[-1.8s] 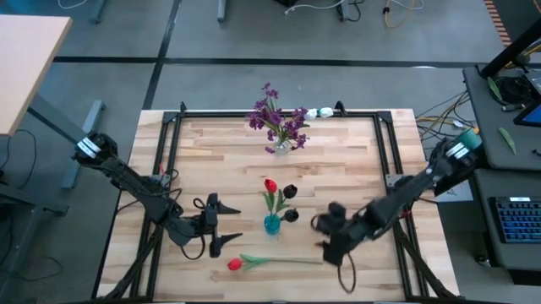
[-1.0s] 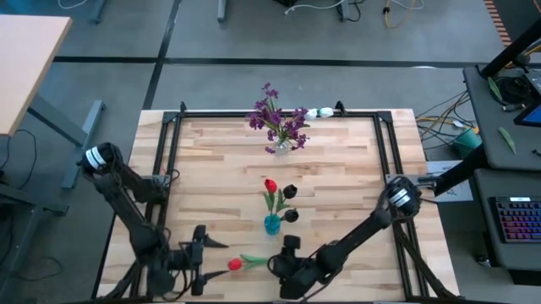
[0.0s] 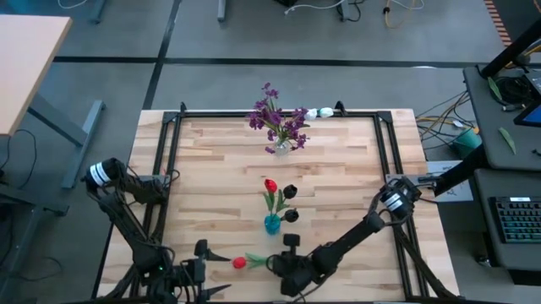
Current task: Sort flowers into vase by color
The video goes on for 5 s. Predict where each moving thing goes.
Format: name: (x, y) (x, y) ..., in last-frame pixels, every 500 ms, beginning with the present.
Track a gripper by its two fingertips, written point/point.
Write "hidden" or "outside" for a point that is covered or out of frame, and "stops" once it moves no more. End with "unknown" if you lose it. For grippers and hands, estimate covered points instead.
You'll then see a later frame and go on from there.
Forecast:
red tulip: (270, 261) (277, 261) (281, 258) (266, 237) (252, 235) (250, 238) (250, 242) (251, 246) (254, 240) (261, 230) (264, 229)
robot's left gripper: (231, 261)/(231, 284) (235, 254)/(237, 276) (239, 251)/(242, 274) (246, 240)/(250, 262) (247, 231)/(253, 253) (248, 229)/(256, 252) (251, 230)/(259, 255) (259, 238)/(260, 240) (260, 236)/(260, 236) (267, 221)/(267, 221) (269, 221)/(269, 221)
robot's right gripper: (276, 262)/(276, 262) (288, 259)/(288, 259) (288, 254)/(288, 254) (272, 236)/(272, 236) (257, 231)/(257, 231) (256, 233)/(256, 233) (255, 233)/(255, 233) (256, 236)/(256, 236) (257, 243)/(261, 233) (267, 255)/(275, 240) (267, 256)/(275, 240)

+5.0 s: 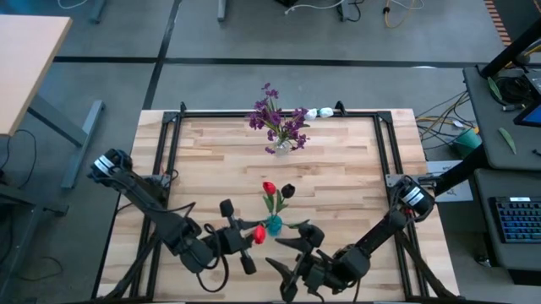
red tulip: (264, 229) (267, 227) (266, 223) (263, 223) (262, 223) (262, 221) (265, 219) (264, 219) stops
black tulip: (293, 225) (293, 225) (292, 225) (291, 225) (288, 226) (283, 228) (279, 229) (278, 230) (275, 231) stops
robot's left gripper: (269, 221)/(269, 221) (272, 220)/(272, 221) (270, 215)/(271, 218) (263, 207)/(271, 224) (260, 221)/(268, 246) (275, 236)/(278, 263) (279, 223)/(285, 245) (280, 225)/(283, 233) (280, 226)/(280, 227) stops
robot's right gripper: (267, 256)/(275, 240) (264, 263)/(276, 238) (263, 266)/(274, 239) (262, 264)/(272, 236) (260, 263)/(271, 236) (260, 275)/(264, 244) (259, 275)/(262, 244) (257, 276)/(260, 246) (255, 281)/(256, 251) (265, 281)/(264, 253) (270, 284)/(268, 255)

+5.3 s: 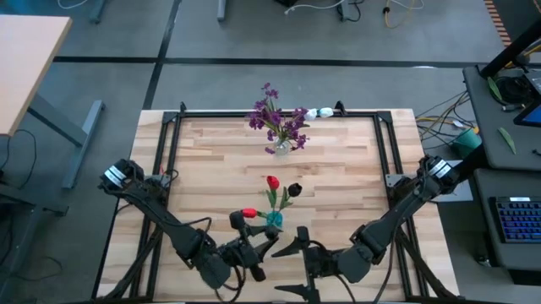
robot's left gripper: (275, 227)/(279, 236) (264, 227)/(271, 242) (269, 218)/(277, 233) (258, 228)/(265, 242) (220, 266)/(222, 278) (218, 230)/(218, 230) (214, 228)/(214, 228) (210, 198)/(210, 198) (210, 197)/(210, 197) (214, 189)/(214, 189) (215, 183)/(215, 183)
robot's right gripper: (274, 286)/(272, 257) (280, 286)/(276, 256) (279, 276)/(279, 247) (281, 274)/(281, 247) (297, 275)/(292, 248) (308, 261)/(298, 236) (330, 237)/(315, 216) (328, 205)/(314, 185) (343, 202)/(331, 181) (353, 198)/(343, 177) (362, 199)/(352, 178)

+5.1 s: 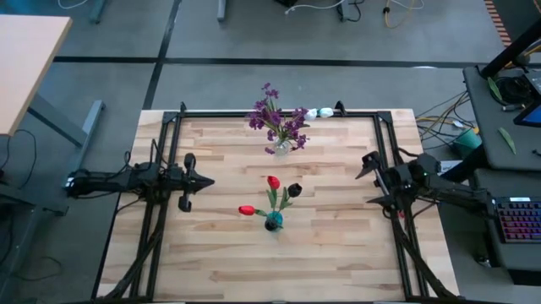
robot's right gripper: (364, 200)/(353, 179) (354, 196)/(347, 175) stops

